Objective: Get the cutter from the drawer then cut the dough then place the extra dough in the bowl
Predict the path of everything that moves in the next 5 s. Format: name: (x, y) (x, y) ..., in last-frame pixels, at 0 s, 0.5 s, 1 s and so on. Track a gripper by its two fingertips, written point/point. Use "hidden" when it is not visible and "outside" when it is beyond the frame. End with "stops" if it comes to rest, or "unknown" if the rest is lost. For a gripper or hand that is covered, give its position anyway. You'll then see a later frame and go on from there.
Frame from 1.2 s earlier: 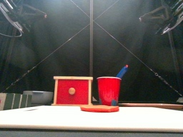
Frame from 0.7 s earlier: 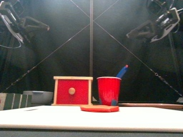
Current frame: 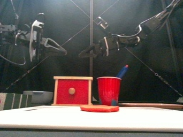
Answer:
red drawer with wooden knob: (73, 92) (73, 92) (73, 92) (73, 92) (72, 92) (72, 92) (72, 92) (71, 92) (70, 92) (69, 92) (68, 92)
left gripper: (66, 52)/(66, 54) (70, 65)/(69, 68) (75, 71)/(70, 79) (77, 79)/(70, 90) (77, 86)/(69, 96) (78, 88)/(70, 98) (76, 89)/(70, 97) (75, 90)/(70, 96) (74, 90)/(69, 96) (73, 90)/(68, 97) (72, 91)/(67, 97)
right gripper: (79, 55)/(80, 56) (68, 71)/(69, 72) (65, 78)/(66, 79) stops

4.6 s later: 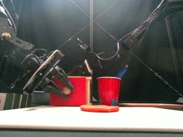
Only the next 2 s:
left gripper: (73, 90)/(68, 97) (72, 91)/(67, 97) (71, 91)/(66, 98) (71, 91)/(65, 98) (70, 91)/(64, 98)

